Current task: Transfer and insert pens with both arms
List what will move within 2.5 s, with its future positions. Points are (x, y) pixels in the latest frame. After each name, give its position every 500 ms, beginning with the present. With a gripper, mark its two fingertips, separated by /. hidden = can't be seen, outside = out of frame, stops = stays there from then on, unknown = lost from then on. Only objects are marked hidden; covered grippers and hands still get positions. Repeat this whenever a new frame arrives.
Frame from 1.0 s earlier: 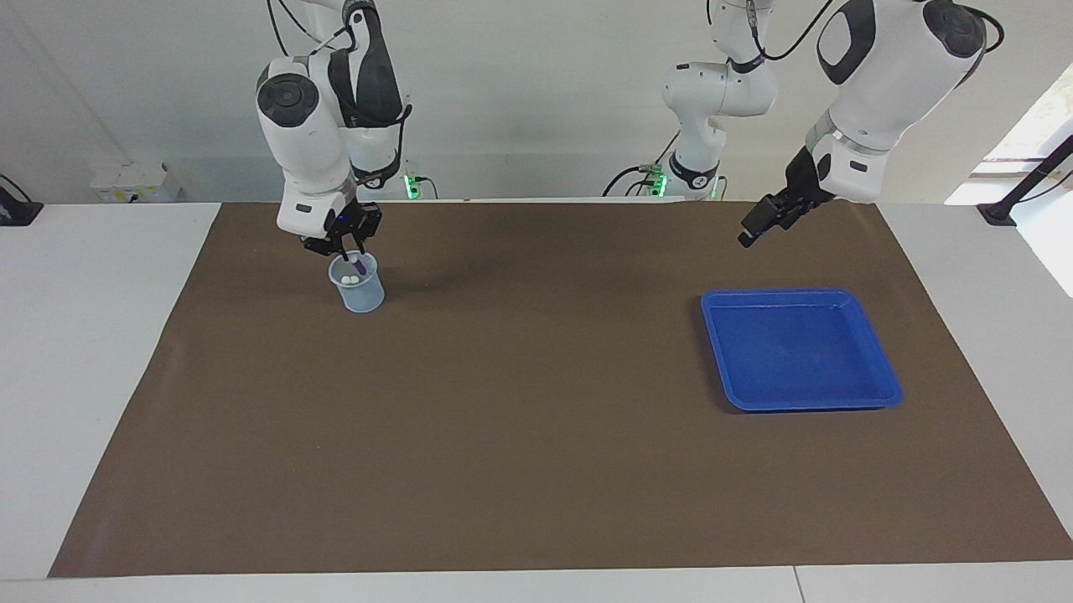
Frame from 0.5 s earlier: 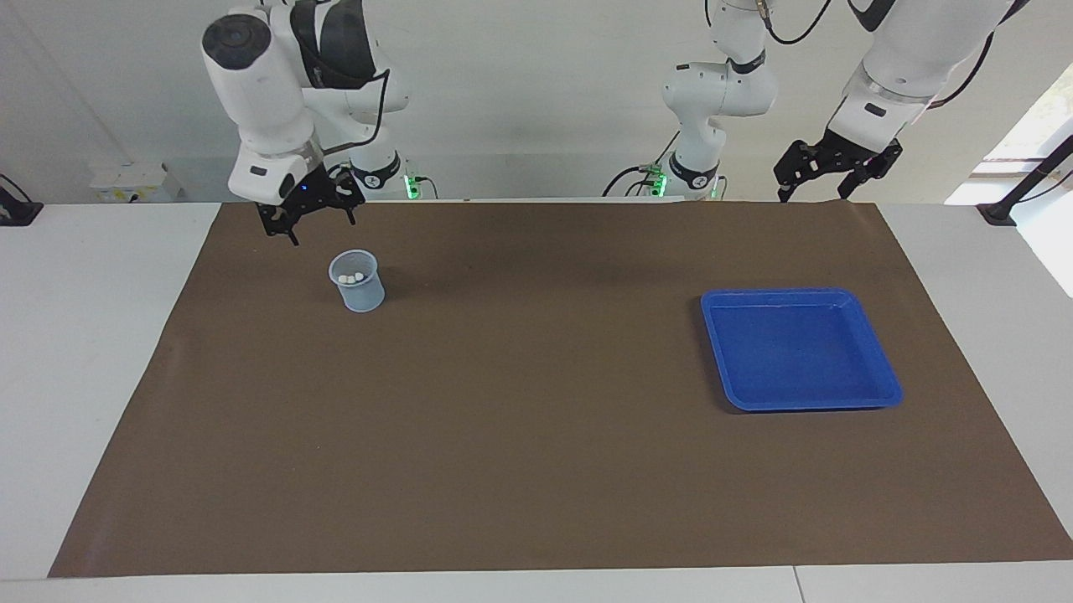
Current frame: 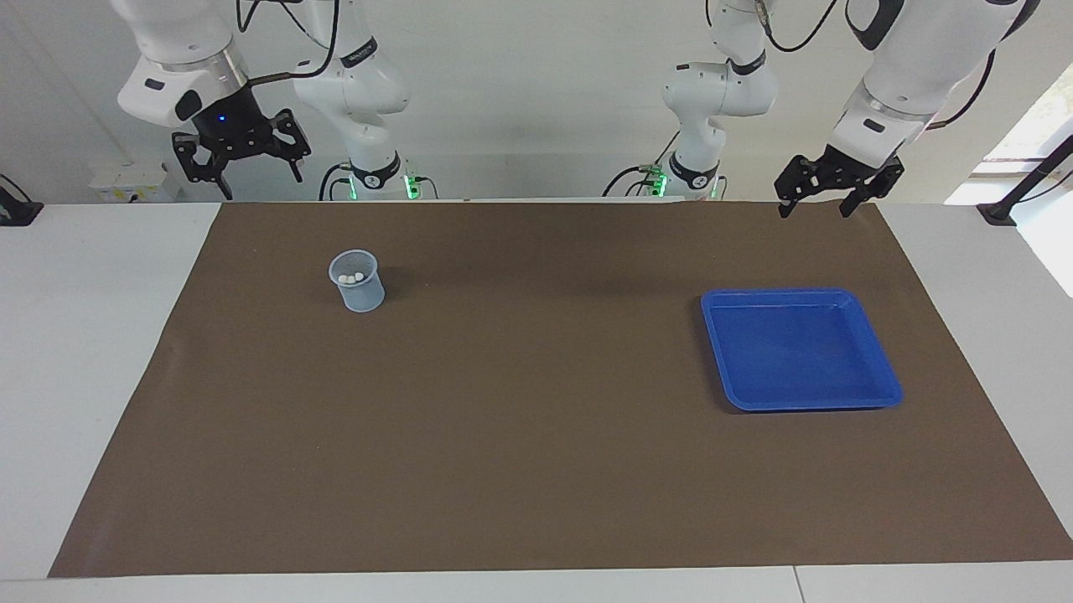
robot's right gripper: (232, 193)/(297, 178) (211, 206)/(276, 194) (206, 208)/(270, 200) (206, 210)/(269, 204) stops

